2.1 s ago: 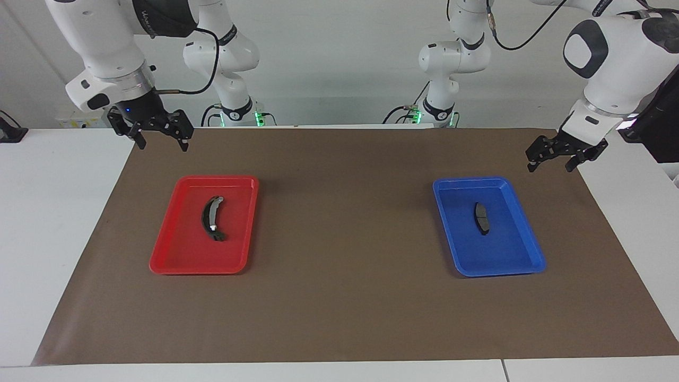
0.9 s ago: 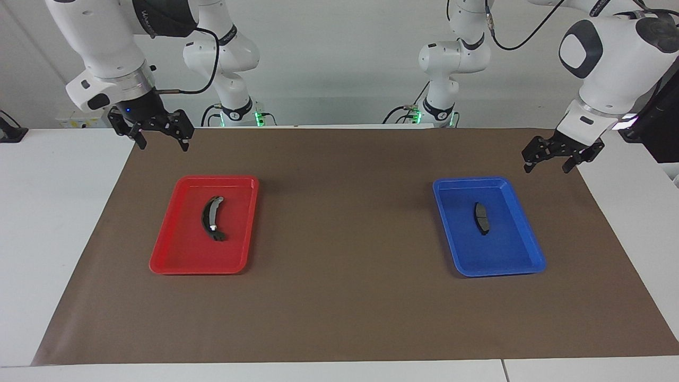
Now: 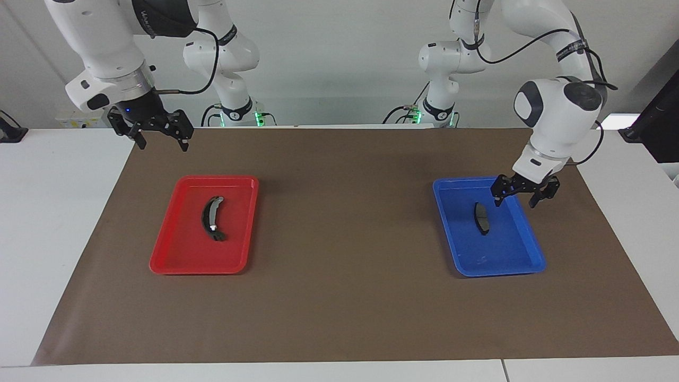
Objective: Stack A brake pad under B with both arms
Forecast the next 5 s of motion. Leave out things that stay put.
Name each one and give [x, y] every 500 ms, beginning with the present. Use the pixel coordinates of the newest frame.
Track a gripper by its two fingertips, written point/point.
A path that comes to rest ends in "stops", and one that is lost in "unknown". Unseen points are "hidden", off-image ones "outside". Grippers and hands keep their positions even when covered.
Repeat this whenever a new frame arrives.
small dark flat brake pad: [482, 218] [482, 218] [482, 218] [473, 216] [458, 214] [405, 212] [357, 219] [344, 221] stops
curved grey and black brake shoe: [213, 218] [213, 218] [213, 218] [213, 218] [213, 218] [213, 218] [213, 218] [213, 218] [213, 218] [217, 216] [245, 213]
robot's left gripper: [500, 204]/[532, 205] [480, 215]/[509, 217] [473, 215]/[500, 216] [479, 217]/[491, 218] [470, 212]/[483, 213] [396, 209]/[409, 209] [349, 217]/[362, 217] [336, 219]/[351, 219] [340, 220]/[368, 220] [422, 203]/[454, 203] [494, 192]/[528, 193]
robot's right gripper: [144, 146]/[183, 148] [144, 146]/[183, 148] [144, 146]/[183, 148] [144, 146]/[183, 148] [145, 147]/[184, 149] [167, 180]/[201, 180] [186, 212]/[216, 209] [190, 217]/[219, 214] [200, 221]/[220, 218] [204, 220]/[217, 218] [233, 215]/[247, 213]

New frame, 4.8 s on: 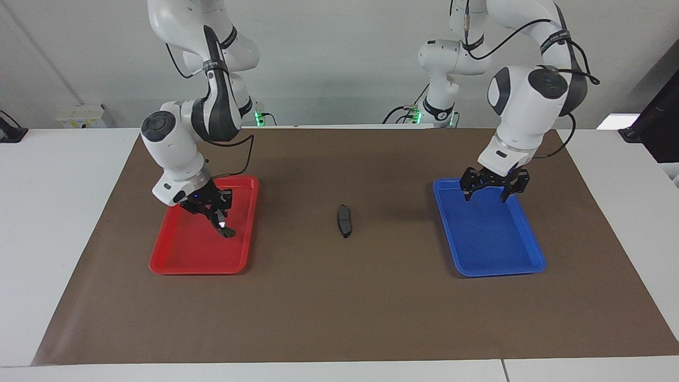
curved grey and black brake shoe: [220, 215] [283, 210] [336, 216] [342, 218] stops
robot's left gripper: [471, 198]/[504, 199] [516, 179]/[551, 180] [524, 164]/[560, 165] [525, 163]/[560, 163] [534, 164]/[569, 164] stops
robot's right gripper: [211, 218]/[225, 215] [272, 210]/[286, 209] [324, 215]/[337, 215] [330, 219]/[343, 219] [332, 220]/[345, 219] [332, 219]/[346, 219] [319, 217]/[348, 217] [243, 204]/[277, 208] [186, 182]/[220, 188] [153, 150]/[189, 157] [135, 141]/[173, 148]

